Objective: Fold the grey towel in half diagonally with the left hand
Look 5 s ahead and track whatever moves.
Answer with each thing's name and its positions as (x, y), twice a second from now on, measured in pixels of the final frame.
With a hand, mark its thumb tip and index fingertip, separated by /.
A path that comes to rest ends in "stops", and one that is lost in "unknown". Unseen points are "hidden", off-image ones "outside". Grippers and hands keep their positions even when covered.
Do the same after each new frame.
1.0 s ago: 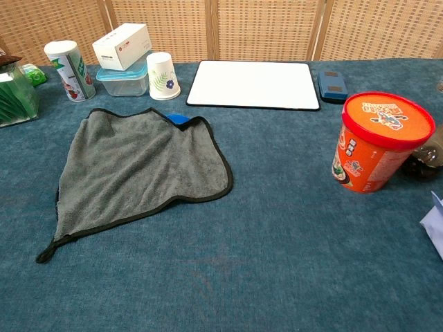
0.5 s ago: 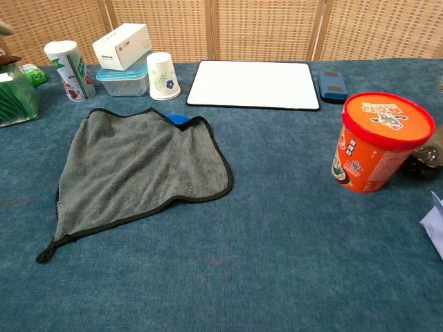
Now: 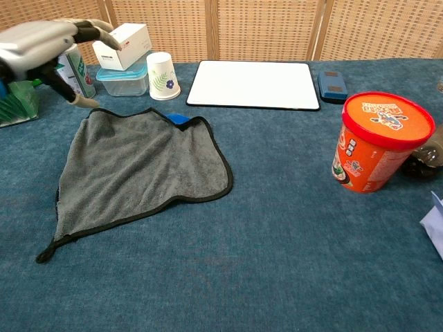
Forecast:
grey and blue towel: (135, 167) (135, 167) (135, 167) (135, 167) (135, 166) (136, 165) (135, 165) (132, 171) (124, 179) (113, 181) (107, 182)
left robot hand: (98, 105)/(120, 49) (149, 126)/(171, 79) (168, 129)/(190, 86) (174, 125)/(183, 104) (177, 118)/(176, 109) (178, 114)/(172, 108) (167, 113)/(158, 107) (124, 128)/(110, 122) (85, 171)/(75, 162) (55, 201)/(47, 190) (43, 222)/(36, 212)

